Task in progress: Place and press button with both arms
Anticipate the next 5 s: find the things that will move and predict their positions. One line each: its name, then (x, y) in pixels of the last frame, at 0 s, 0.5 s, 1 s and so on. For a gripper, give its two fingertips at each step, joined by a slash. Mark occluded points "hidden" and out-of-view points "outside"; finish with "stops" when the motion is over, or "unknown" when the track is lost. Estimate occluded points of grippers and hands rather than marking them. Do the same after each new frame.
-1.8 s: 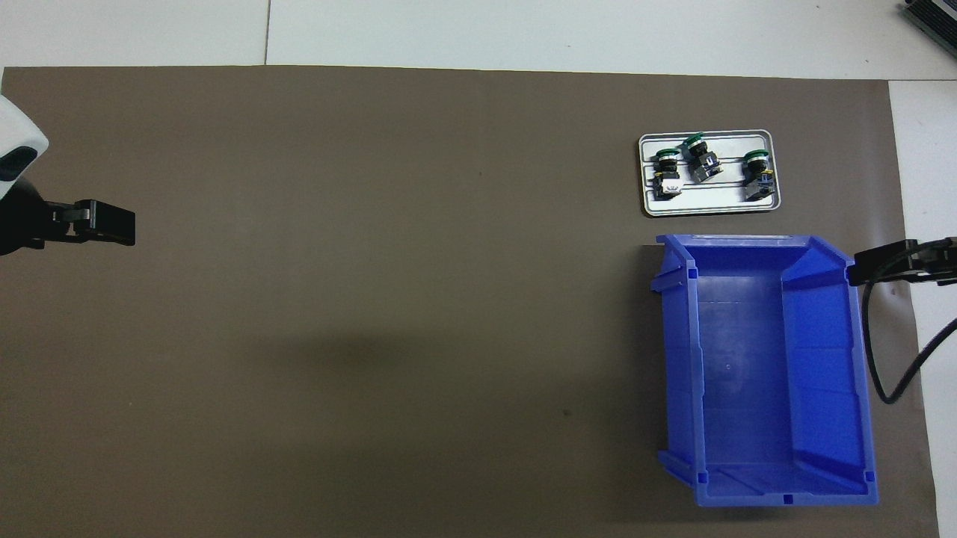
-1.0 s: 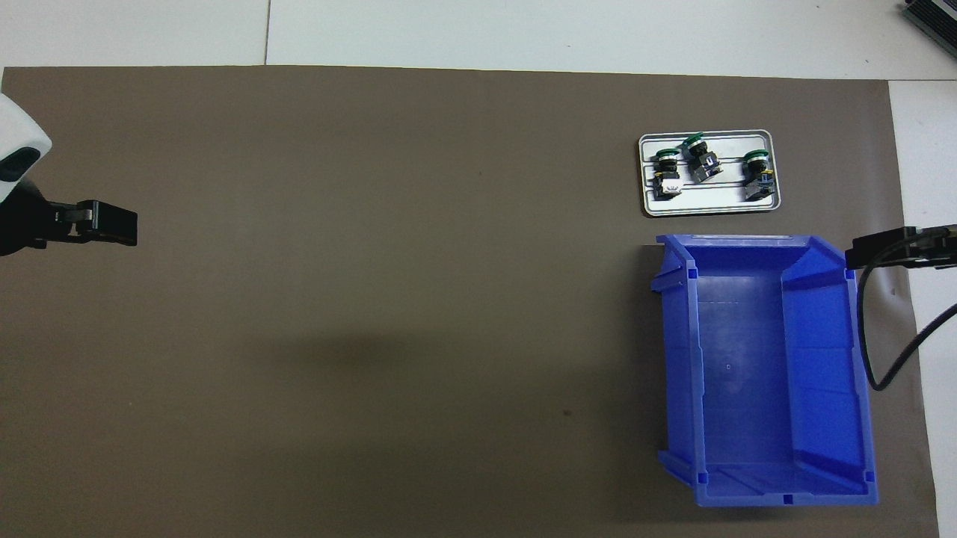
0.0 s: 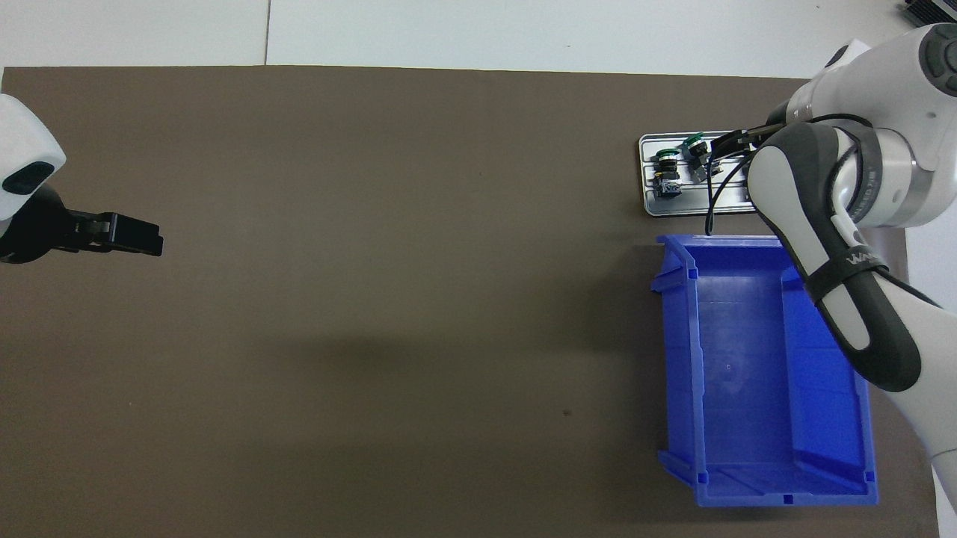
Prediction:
green-capped push button: (701, 158) (701, 158) (703, 156) (707, 142) (699, 119) (608, 138) (492, 226) (457, 251) (452, 269) stops
robot's left gripper: (152, 244)/(73, 242) (140, 244)/(61, 243) (140, 244)/(61, 243) (140, 244)/(61, 243) (140, 244)/(61, 243) (140, 244)/(61, 243) (146, 245)/(67, 243) (149, 247)/(70, 244) (149, 248)/(70, 245) (145, 247)/(66, 246) (180, 244)/(102, 236)
robot's right gripper: (773, 145)/(717, 154) (745, 156)/(701, 171) (732, 171)/(696, 184) (722, 160)/(705, 165) (713, 142)/(695, 133) (606, 161)/(597, 142) (465, 246)/(463, 226) (434, 256)/(436, 237) (428, 276)/(430, 258) (426, 288)/(422, 241) (500, 246)/(484, 185)

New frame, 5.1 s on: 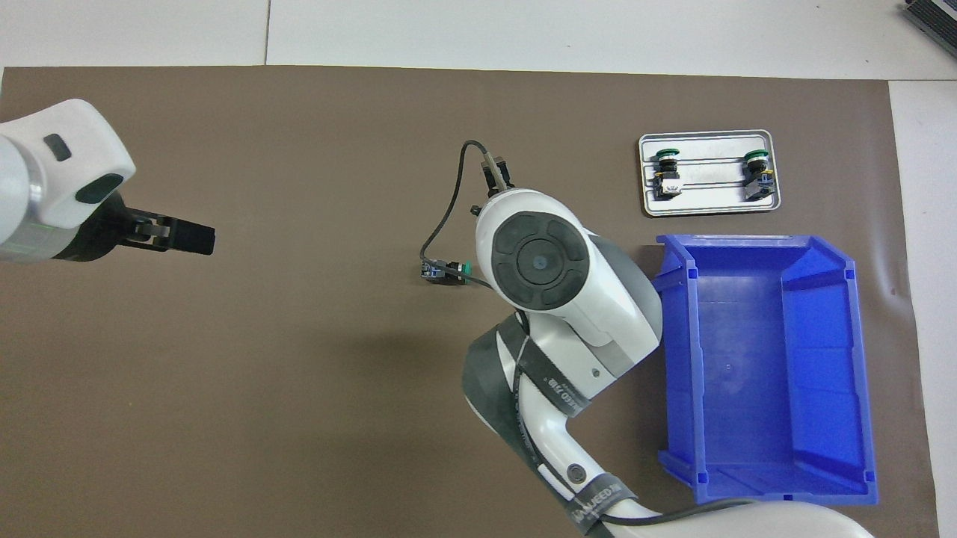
robot's left gripper: (206, 241)/(128, 230) (381, 228)/(319, 199) (436, 242)/(396, 191) (472, 279)/(455, 225) (462, 284)/(457, 229) (469, 300)/(466, 247) (469, 299)/(466, 248) (467, 301)/(464, 253) (464, 285)/(464, 263) (465, 279)/(465, 257) (453, 250)/(450, 227)
robot's right gripper: (524, 243)/(503, 184) (673, 221)/(623, 178) (865, 226)/(789, 211) (941, 252)/(855, 235) (938, 261)/(854, 244) (936, 268)/(850, 255) (936, 268)/(851, 255) (938, 267)/(853, 256) (938, 267)/(853, 256) (937, 268)/(852, 257) (929, 267)/(844, 257)

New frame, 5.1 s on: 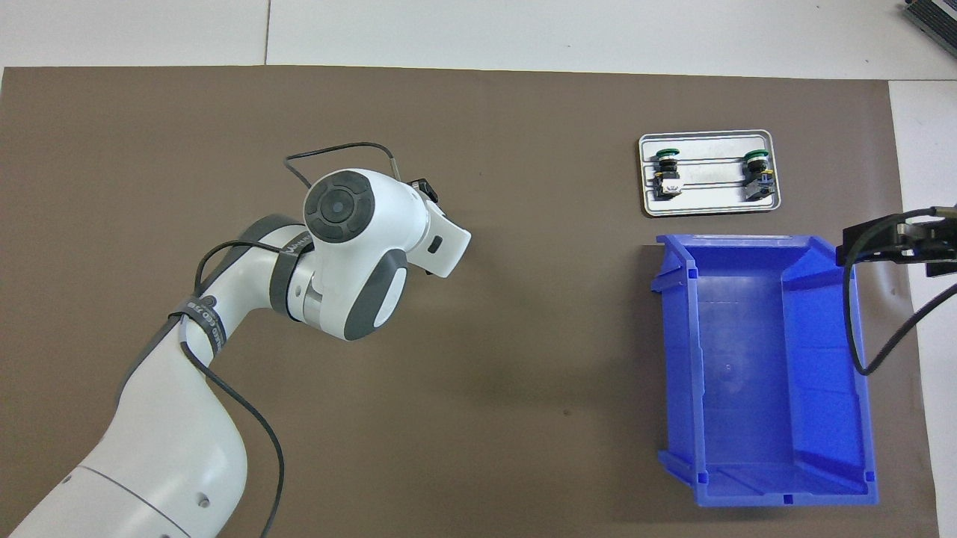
green-capped push button: hidden hidden hidden (374, 254) (384, 256) (378, 263) (382, 269) (384, 275) (383, 283) (382, 291) (378, 294)
robot's left gripper: (448, 241)/(443, 219) (414, 212)/(405, 191) (391, 224)/(384, 204) (386, 262)/(378, 242) (397, 263)/(391, 243) (390, 269)/(385, 249) (391, 274)/(386, 254) (398, 282)/(392, 263) (399, 298)/(394, 278) (398, 301)/(393, 281) (389, 301)/(384, 282)

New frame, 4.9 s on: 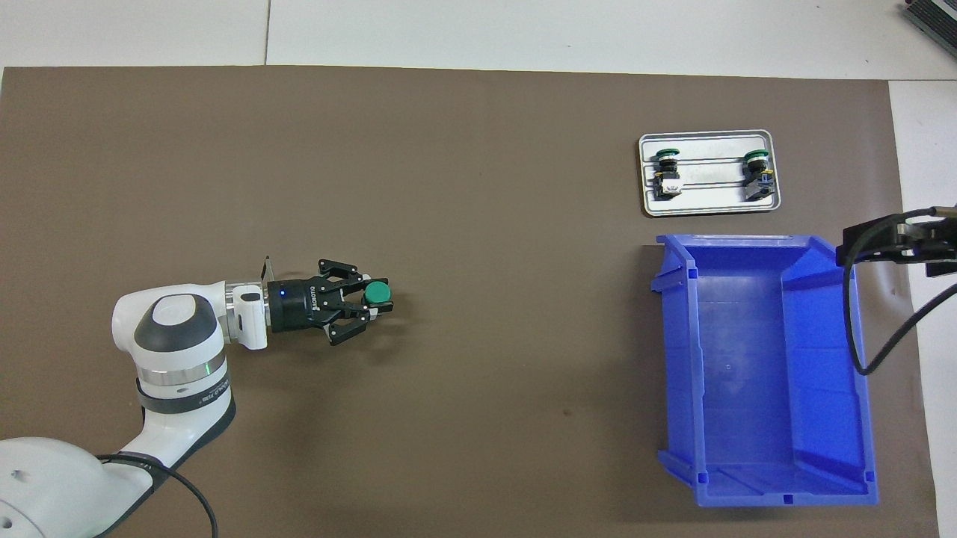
robot's left gripper: (389, 301)/(384, 282) (388, 302)/(383, 281) (384, 306)/(377, 276) (382, 284)/(373, 253) (381, 221)/(370, 192) (380, 203)/(364, 177) (361, 224)/(335, 196) (323, 249)/(278, 225) (275, 263)/(212, 259) (227, 286)/(155, 289) (227, 289)/(150, 293)

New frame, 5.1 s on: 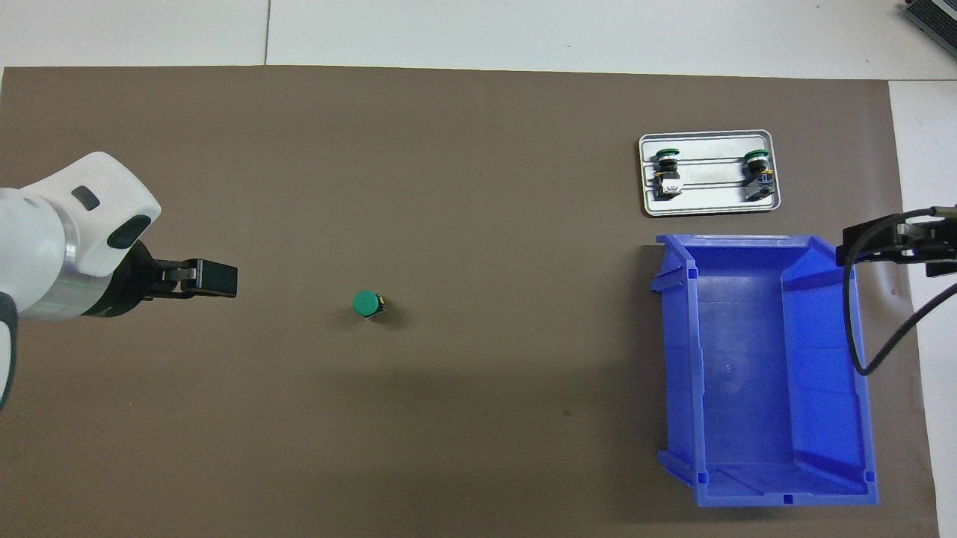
robot's left gripper: (228, 287)/(150, 290) (273, 265)/(204, 265) (319, 258)/(298, 260) (338, 270)/(337, 270) (353, 284)/(353, 284) (355, 291)/(355, 291) (359, 292)/(358, 292) (348, 286)/(348, 286) (260, 245)/(258, 245) (181, 248)/(128, 255) (187, 245)/(106, 249)

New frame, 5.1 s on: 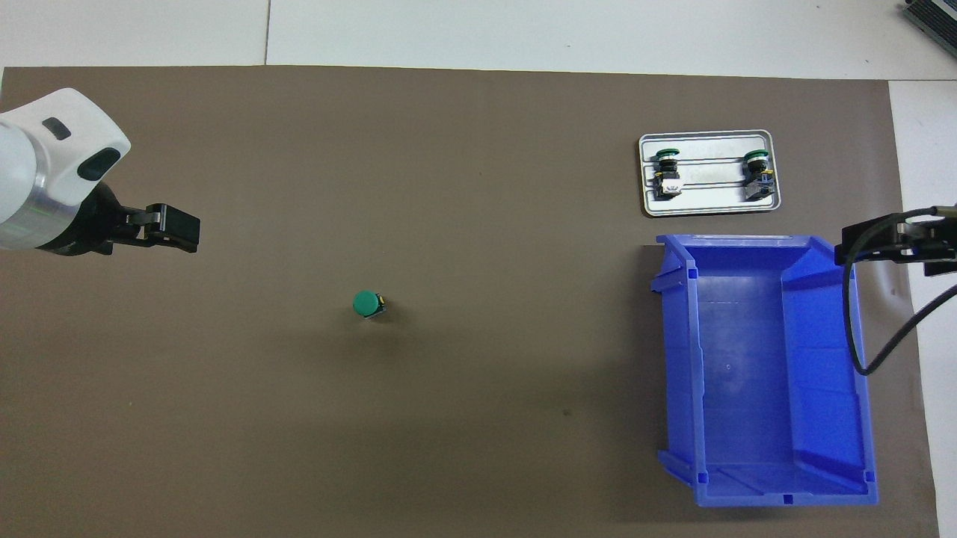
green-capped push button: (368, 303) (368, 303) (368, 303) hidden hidden hidden hidden hidden hidden hidden (746, 296)
robot's right gripper: (926, 266)/(842, 256) (744, 254)/(664, 250) (492, 261)/(428, 262) (404, 290)/(347, 299) (392, 294)/(339, 306) (383, 295)/(357, 302) (387, 285)/(364, 291) (545, 187)/(518, 189) (747, 186)/(718, 190) (760, 260)/(735, 263) (749, 291)/(726, 293)

